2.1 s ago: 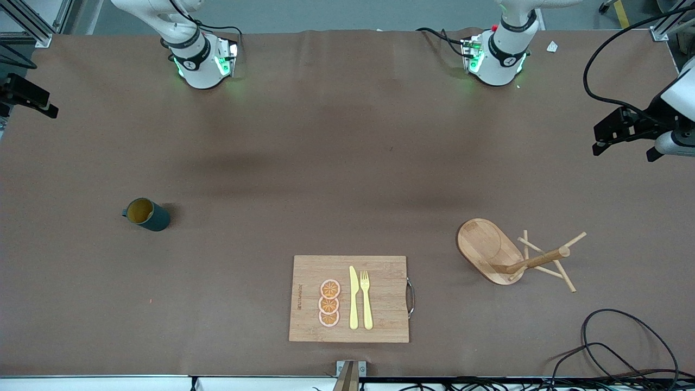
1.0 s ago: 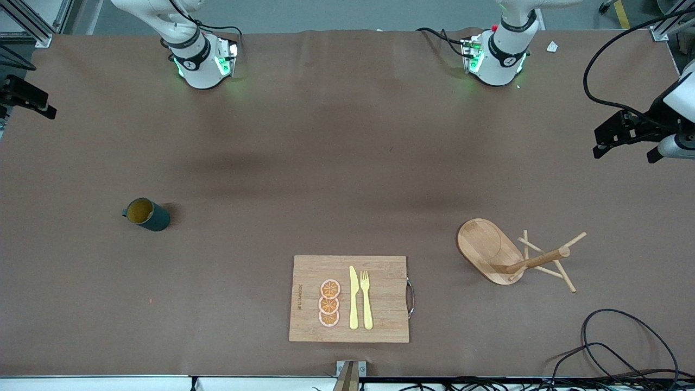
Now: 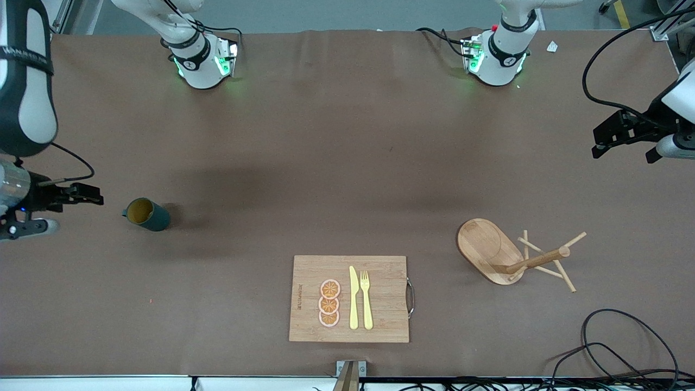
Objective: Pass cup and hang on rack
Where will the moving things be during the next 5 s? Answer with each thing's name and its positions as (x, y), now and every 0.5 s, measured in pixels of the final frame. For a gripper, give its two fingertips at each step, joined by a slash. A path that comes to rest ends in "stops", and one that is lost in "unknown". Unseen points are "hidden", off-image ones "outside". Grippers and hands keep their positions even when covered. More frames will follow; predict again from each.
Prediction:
dark teal mug: (147, 214) (147, 214) (147, 214) (169, 212) (197, 209) (234, 203) (305, 189) (346, 189) (368, 191) (374, 193) (374, 193)
robot's right gripper: (61, 207)/(99, 200) (93, 228)/(122, 213) (117, 228)/(143, 213) (133, 222)/(143, 216) (153, 219)/(154, 218) (221, 206)/(222, 206) (293, 189)/(295, 189) (336, 187)/(338, 188) (356, 191)/(357, 191) (359, 192)/(363, 193) (353, 188)/(377, 191)

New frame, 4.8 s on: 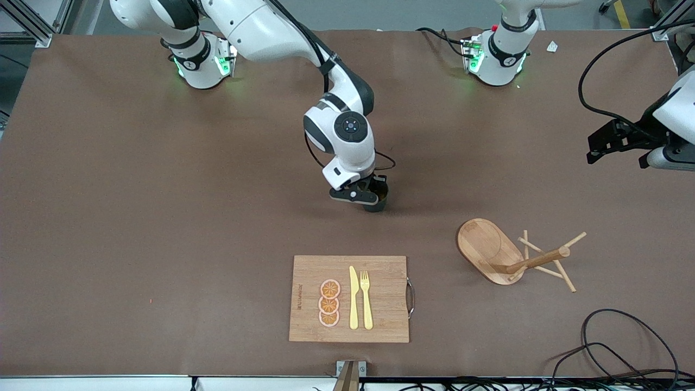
robot's left gripper: (590, 160)/(639, 164) (575, 160)/(622, 163) (504, 150)/(548, 144) (448, 149)/(488, 136) (387, 153)/(421, 136) (354, 165)/(382, 147) (351, 183)/(376, 165) (353, 194)/(376, 176) (351, 192)/(372, 176) (356, 192)/(371, 181) (361, 192)/(368, 186)
robot's right gripper: (355, 190)/(371, 192) (344, 185)/(375, 188) (267, 203)/(302, 206) (138, 202)/(177, 200) (63, 183)/(103, 184) (37, 180)/(77, 182) (39, 181)/(79, 182) (30, 172)/(72, 174) (36, 158)/(79, 159) (23, 134)/(68, 134) (15, 123)/(61, 124)

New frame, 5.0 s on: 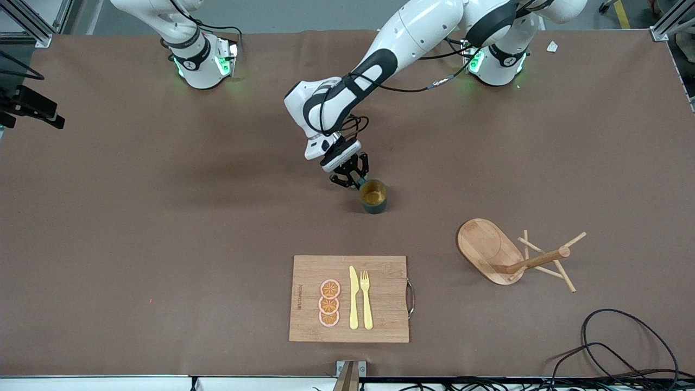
dark teal mug: (372, 195) (371, 199) (370, 203) (374, 209) (390, 216) (422, 225) (461, 235) (492, 237) (498, 237) stops
robot's left gripper: (361, 192)/(368, 186) (361, 193)/(366, 190) (356, 194)/(361, 190) (358, 199)/(364, 194) (366, 201)/(371, 195) (411, 214)/(415, 207) (460, 223)/(462, 216) (499, 225)/(500, 219) (519, 227)/(519, 221) (522, 227)/(522, 222) (507, 223)/(508, 217)

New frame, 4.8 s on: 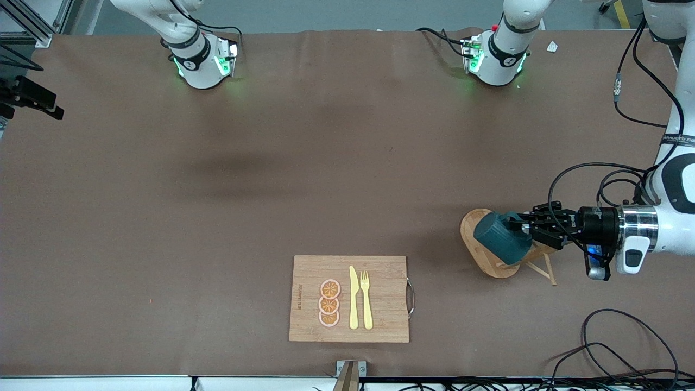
dark teal mug: (504, 237) (498, 233) (498, 224) (507, 218) (512, 221) (513, 227) (514, 233) stops
robot's left gripper: (511, 224)/(511, 219) (505, 221)/(506, 215) (499, 215)/(500, 209) (516, 204)/(516, 199) (527, 211)/(527, 206) (533, 216)/(533, 210) (549, 226)/(543, 205) (563, 209)/(568, 188) (543, 207)/(567, 197) (504, 204)/(539, 203) (508, 192)/(552, 200)

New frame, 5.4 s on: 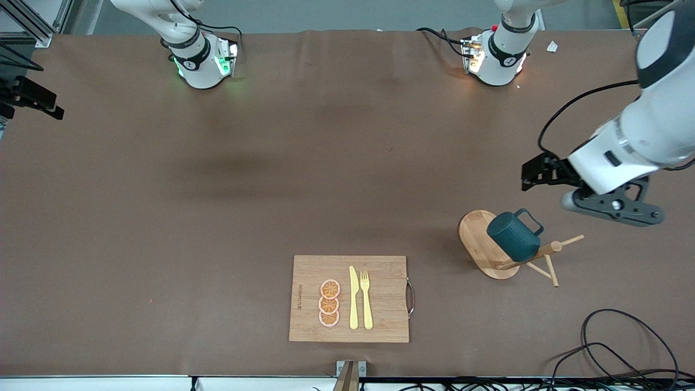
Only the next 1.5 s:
robot's left gripper: (525, 187)/(570, 198) (569, 168)/(618, 180) (580, 141)/(631, 151) (592, 139)/(641, 145)

